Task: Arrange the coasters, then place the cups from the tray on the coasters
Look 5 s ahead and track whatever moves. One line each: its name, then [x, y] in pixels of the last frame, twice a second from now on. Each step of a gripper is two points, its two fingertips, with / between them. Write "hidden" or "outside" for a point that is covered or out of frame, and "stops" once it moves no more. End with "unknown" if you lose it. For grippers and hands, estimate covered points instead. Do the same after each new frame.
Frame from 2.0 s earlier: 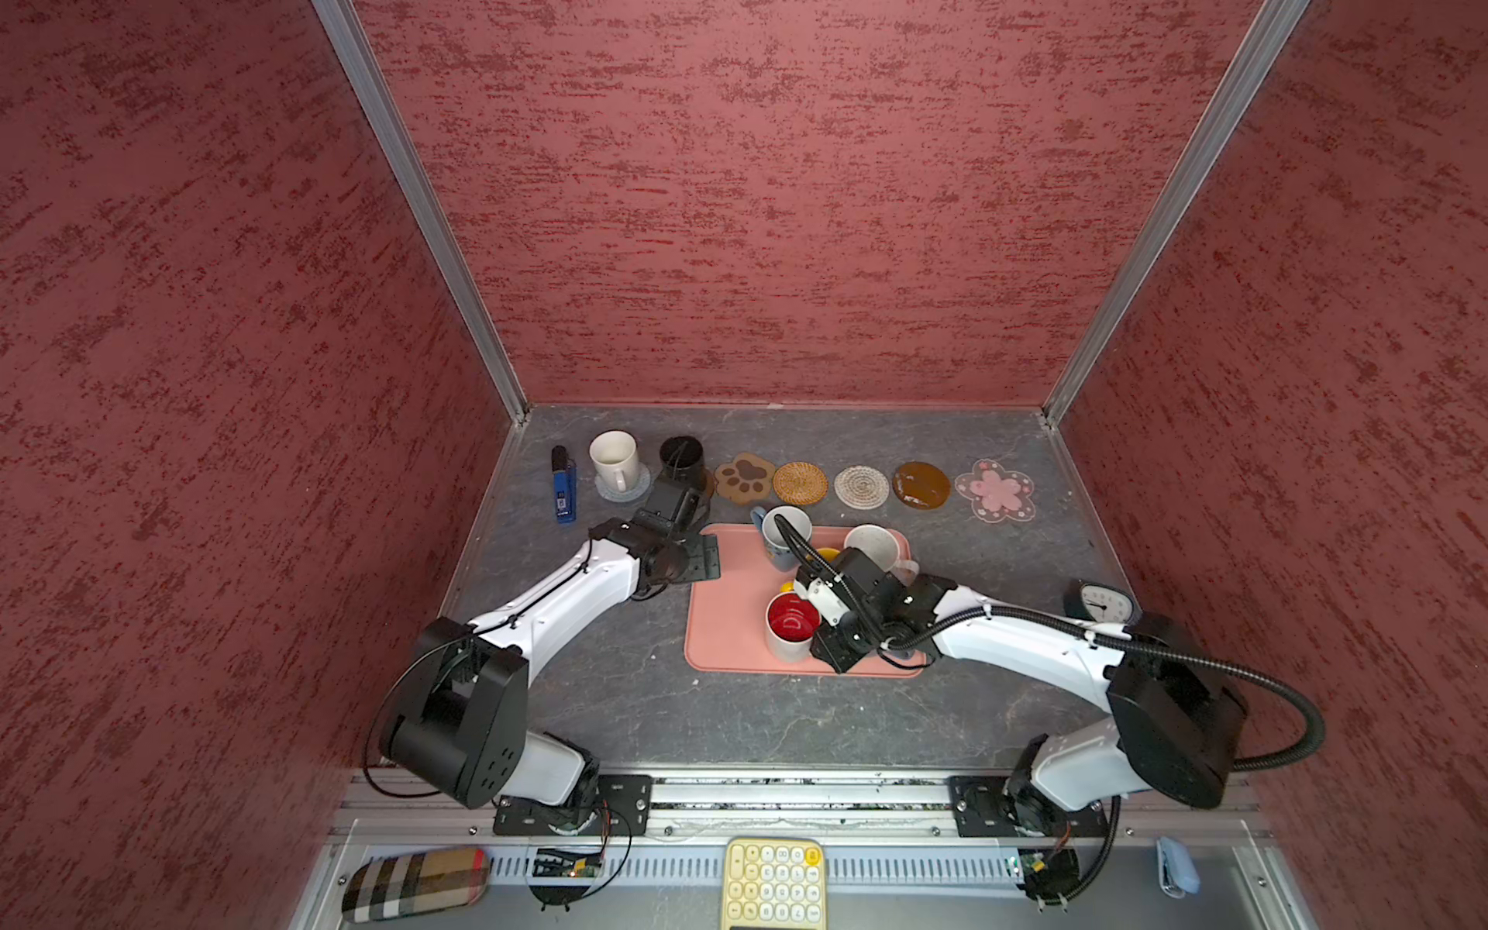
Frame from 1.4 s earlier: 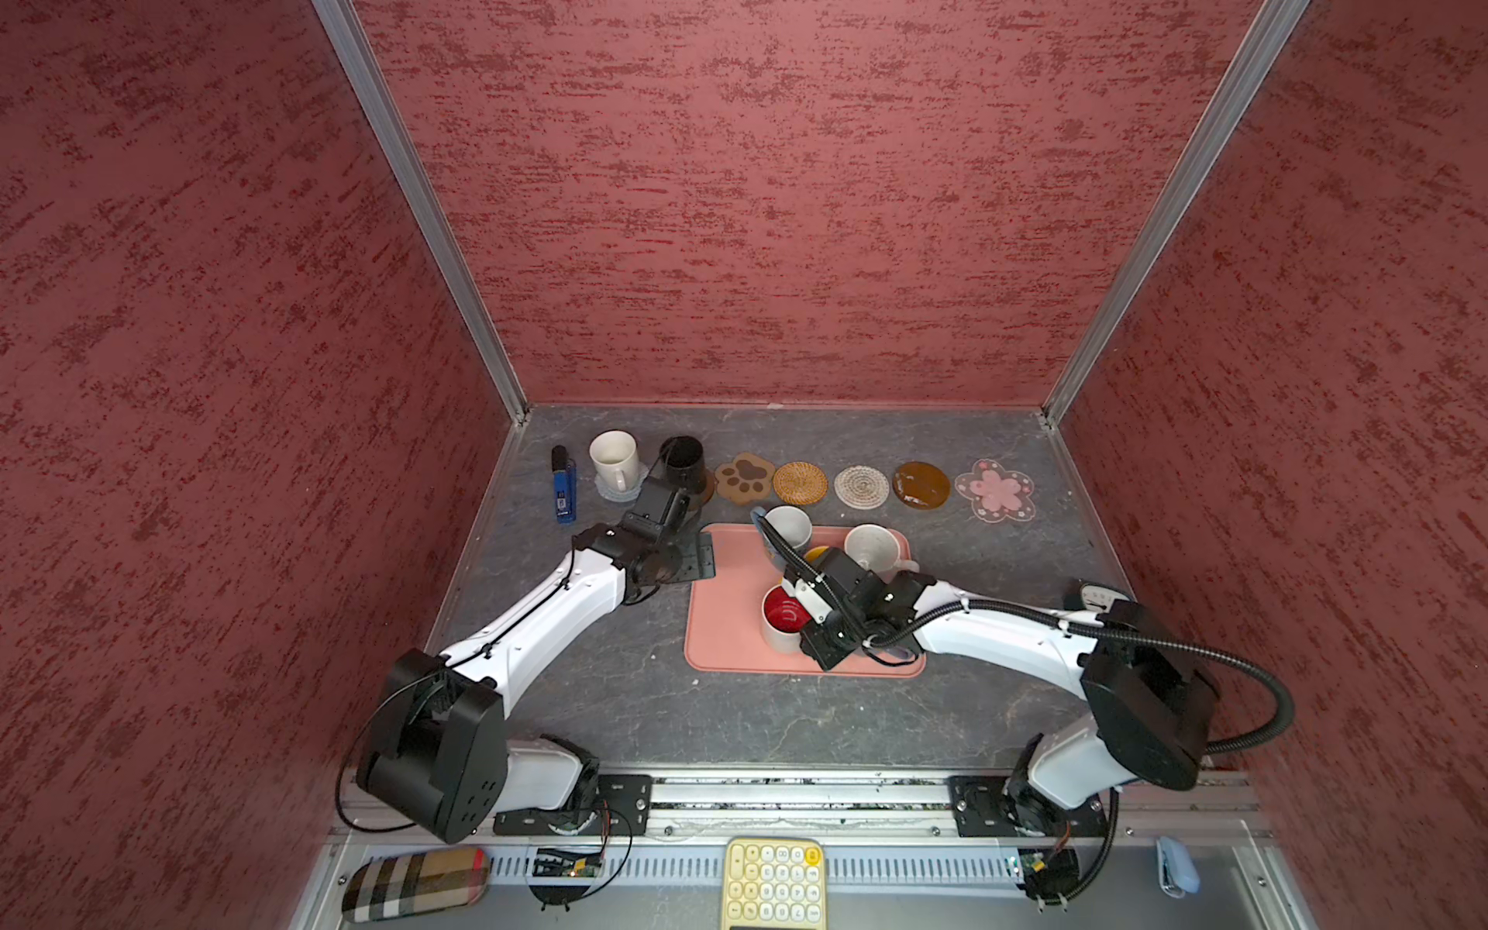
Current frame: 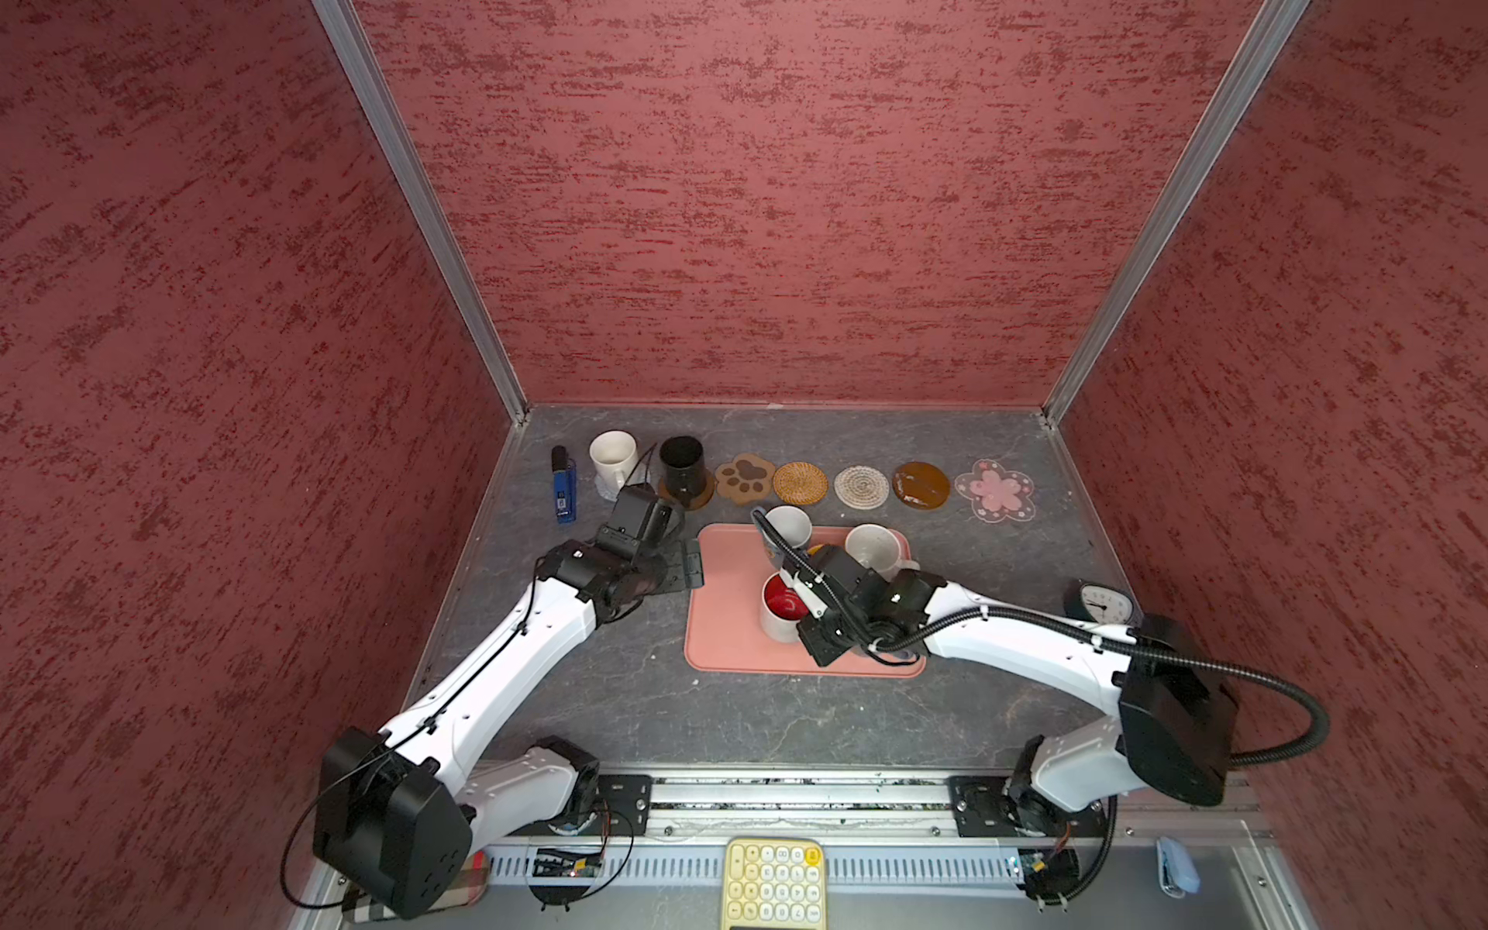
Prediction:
white mug with red interior: [786, 607] [774, 567] [768, 508] [767, 449] [756, 439] [746, 445] [742, 449] [742, 451] stops
robot's right gripper: [804, 636]/[811, 630] [800, 602]/[807, 597] [782, 541]/[790, 536] [784, 473]/[792, 470] [771, 457]/[778, 454] [762, 463]/[769, 461] [756, 468]/[763, 466] stops

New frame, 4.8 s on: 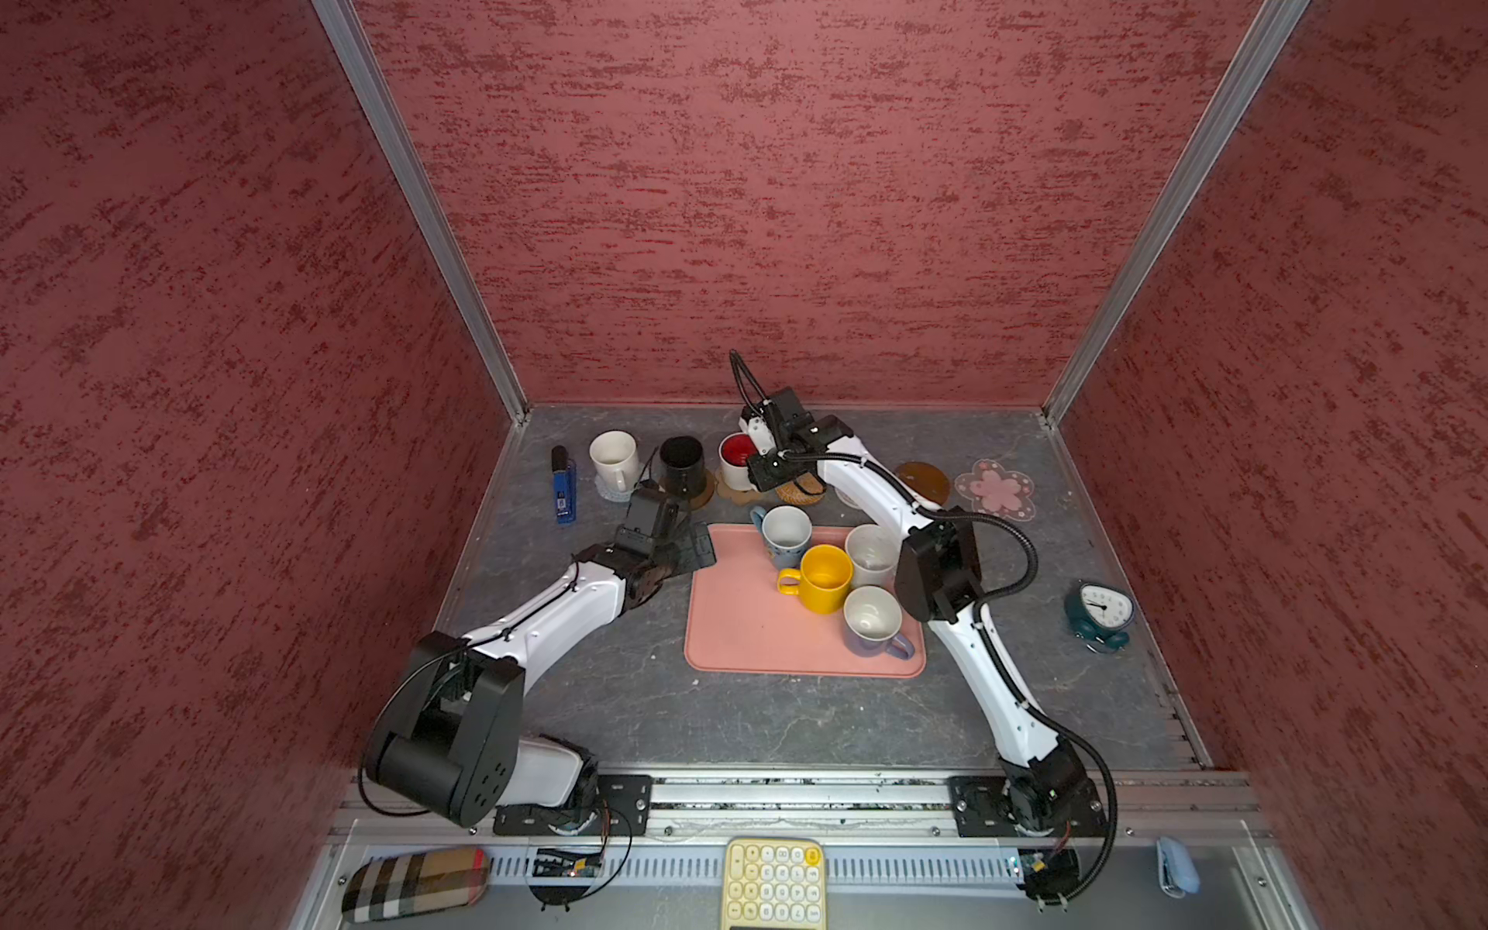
robot's left gripper: [656, 556]/[708, 541] [656, 556]/[708, 542] [676, 549]/[727, 541] [697, 560]/[747, 562] [699, 510]/[747, 509] [725, 486]/[754, 485] [745, 484]/[771, 485] [740, 516]/[764, 517] [734, 537]/[758, 538] [725, 542]/[751, 545] [732, 546]/[762, 553]
robot's right gripper: [757, 476]/[767, 471] [749, 476]/[773, 466] [754, 452]/[784, 439] [798, 462]/[832, 451] [849, 490]/[883, 485] [862, 504]/[896, 501] stops

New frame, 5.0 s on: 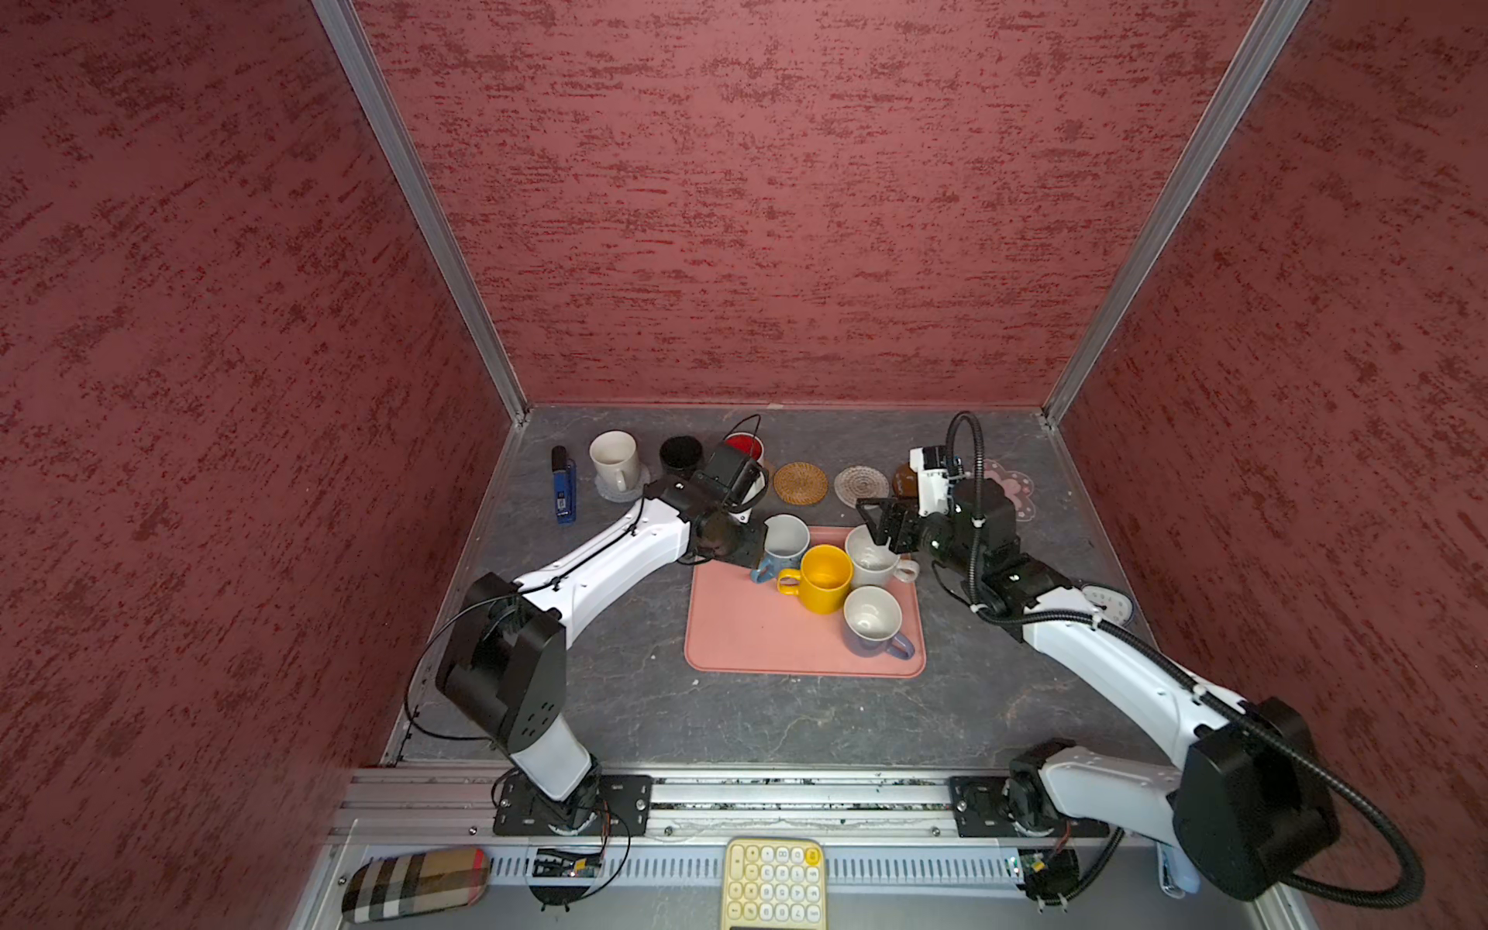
light blue mug: [784, 546] [788, 540] [793, 519] [796, 489] [797, 471] stops
robot's left gripper: [732, 546]/[762, 553] [748, 558]/[770, 565] [760, 557]/[767, 560] [766, 514]/[773, 517] [778, 488]/[785, 490] [777, 477]/[784, 478] [788, 478]/[795, 480] [787, 487]/[793, 488] [777, 487]/[804, 494] [774, 472]/[811, 481] [785, 448]/[828, 460]

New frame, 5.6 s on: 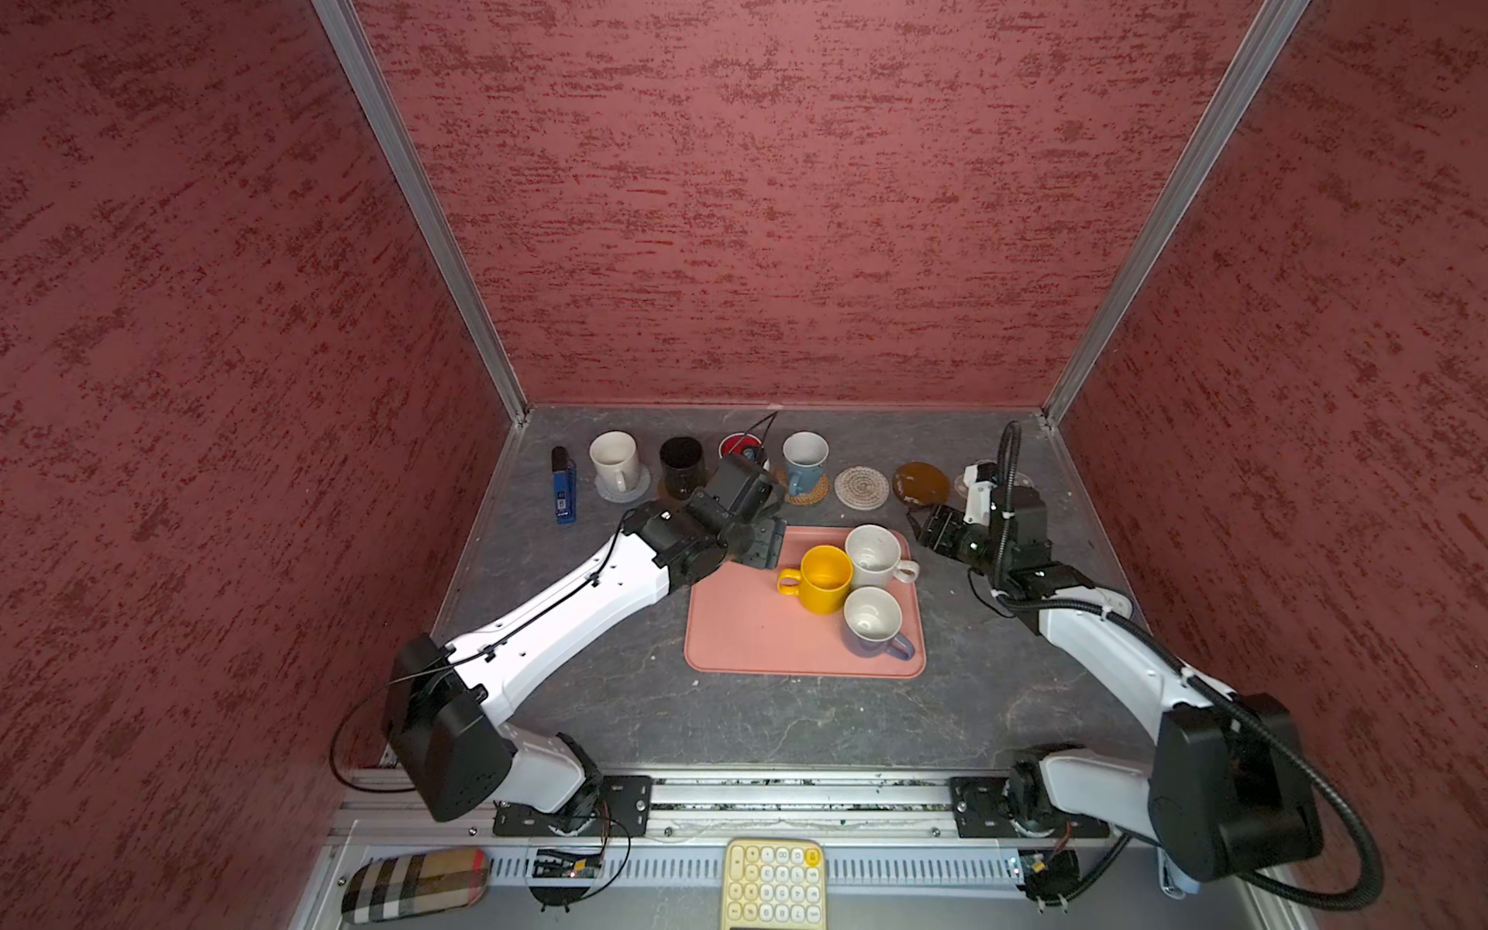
white speckled mug: [874, 553] [874, 553] [874, 555] [874, 556] [874, 554] [873, 552] [870, 549] [868, 547] [869, 543] [873, 538] [869, 505]
robot's left gripper: [731, 522]/[777, 534] [705, 563]/[752, 572] [710, 564]/[756, 572] [709, 564]/[755, 573] [714, 565]/[760, 573] [714, 565]/[759, 573] [713, 565]/[757, 572] [711, 566]/[756, 572] [712, 565]/[756, 572] [702, 561]/[760, 569] [699, 559]/[759, 566]
robot's right gripper: [909, 511]/[939, 522] [913, 545]/[942, 558] [912, 567]/[941, 580] [917, 558]/[943, 567] [897, 583]/[923, 587] [888, 577]/[916, 580] [876, 578]/[900, 579] [870, 575]/[892, 576] [872, 572]/[882, 571] [877, 568]/[886, 568] [877, 535]/[886, 535]

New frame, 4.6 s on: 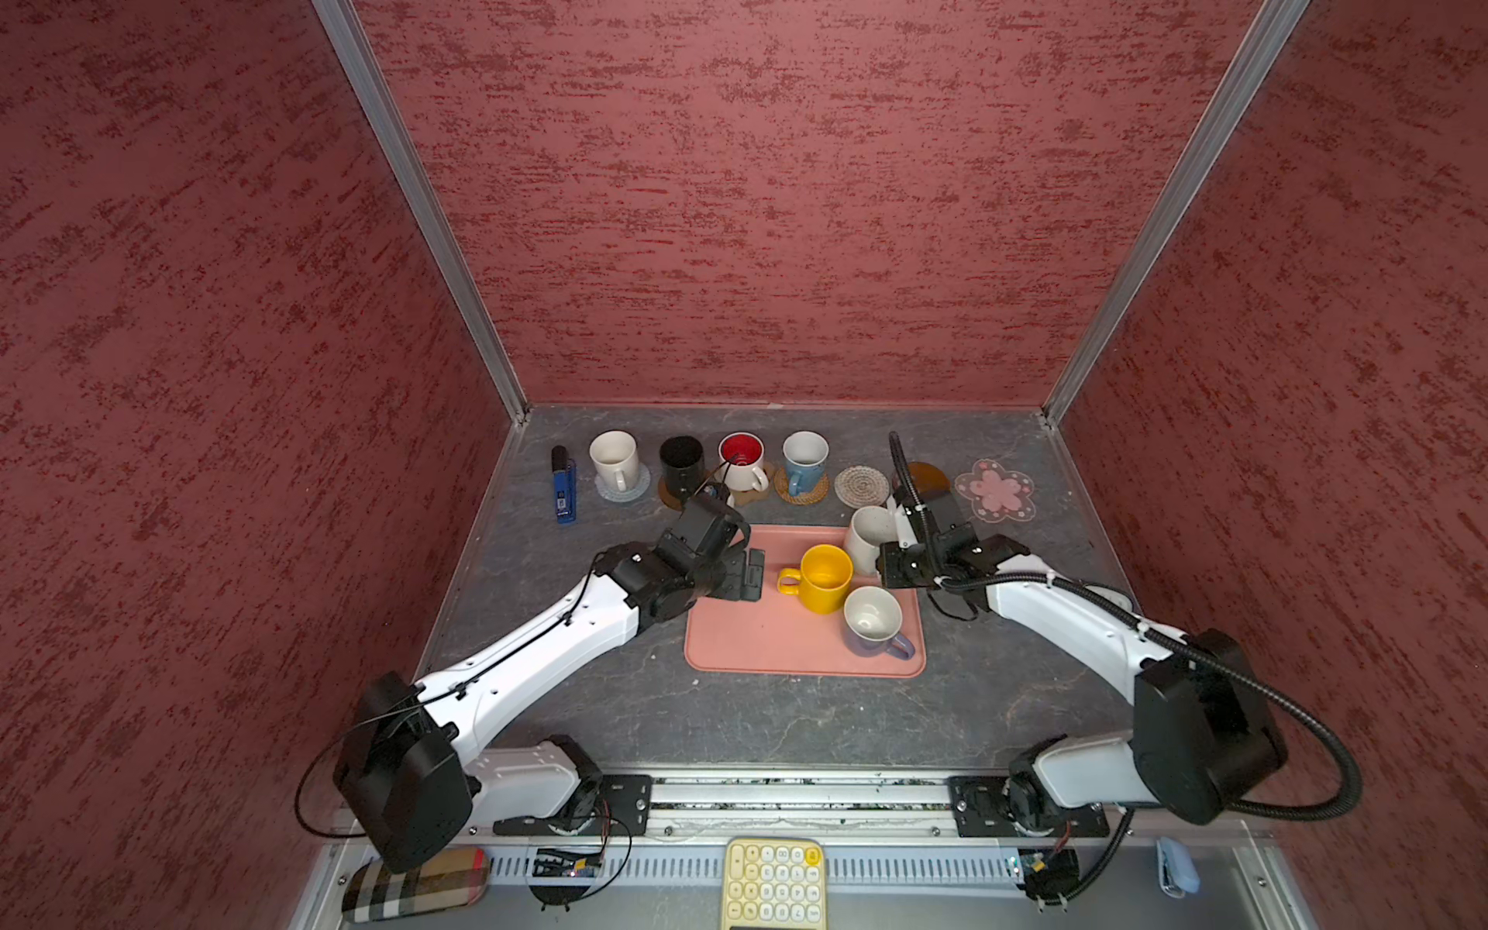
white speckled mug: [874, 537] [867, 493] [866, 476] stops
robot's right gripper: [878, 564]/[888, 564] [875, 521]/[885, 521] [877, 497]/[887, 497] [872, 485]/[881, 485] [868, 481]/[877, 481] [872, 479]/[881, 479] [872, 481]/[881, 481] [864, 474]/[888, 473] [870, 469]/[904, 468] [890, 503]/[925, 503] [884, 565]/[921, 562]

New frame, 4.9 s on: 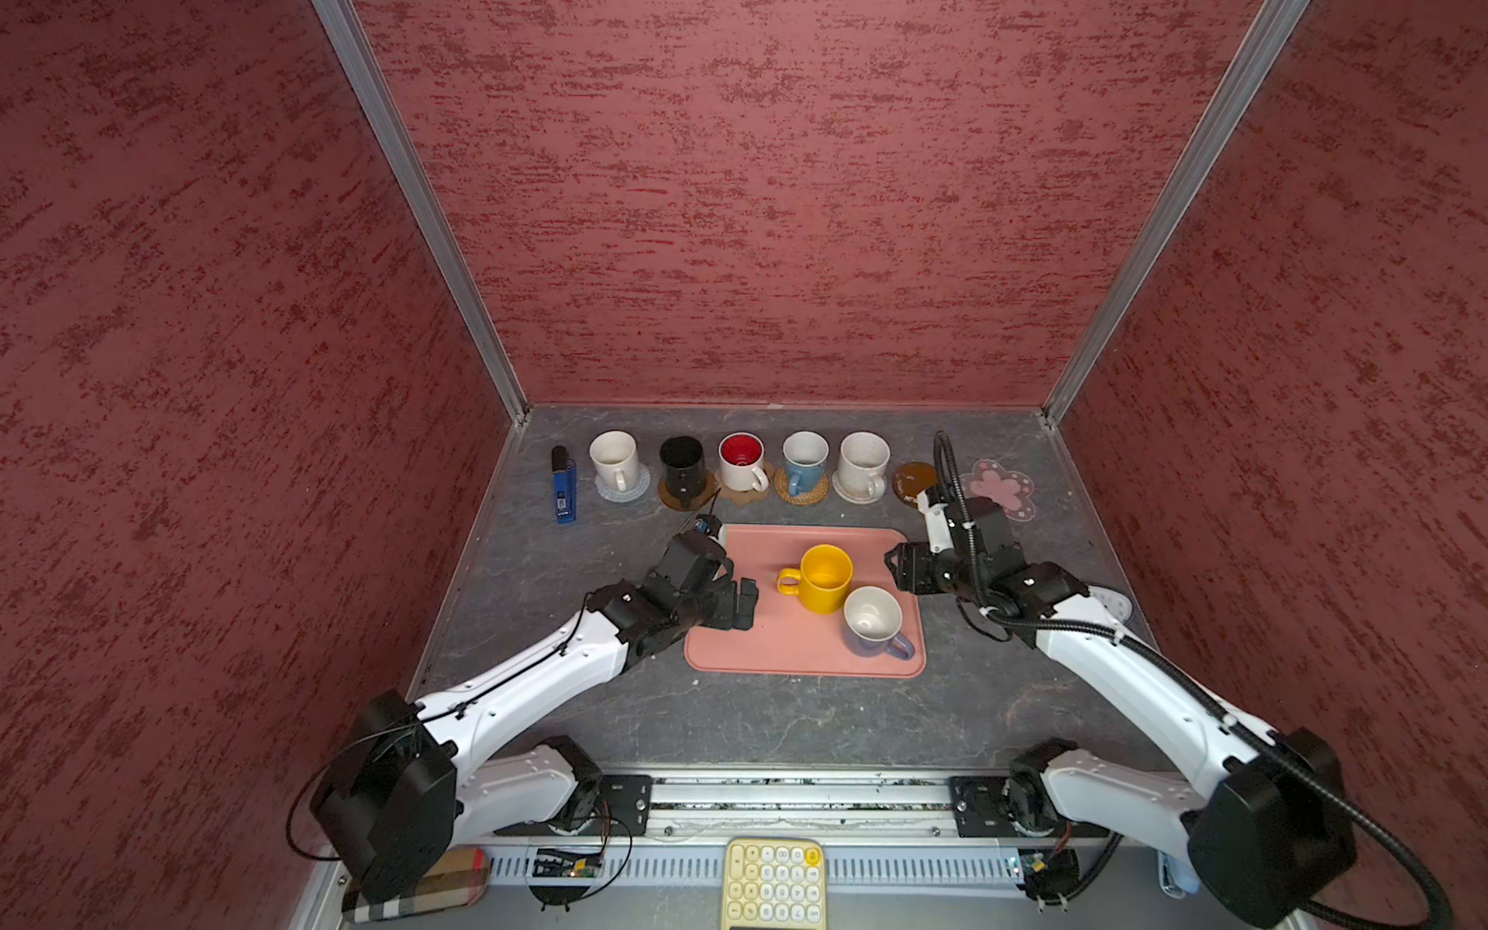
lavender mug: [874, 621] [874, 621] [874, 621] [874, 620] [878, 608] [881, 592] [878, 570] [877, 564] [878, 559] [900, 537] [923, 514]
robot's right gripper: [885, 559]/[922, 557] [862, 610]/[904, 600] [856, 634]/[909, 624] [855, 648]/[908, 639] [854, 635]/[901, 633] [862, 612]/[906, 615] [865, 594]/[897, 595] [872, 595]/[885, 595] [873, 593]/[882, 593] [879, 586]/[888, 586] [923, 547]/[932, 548]

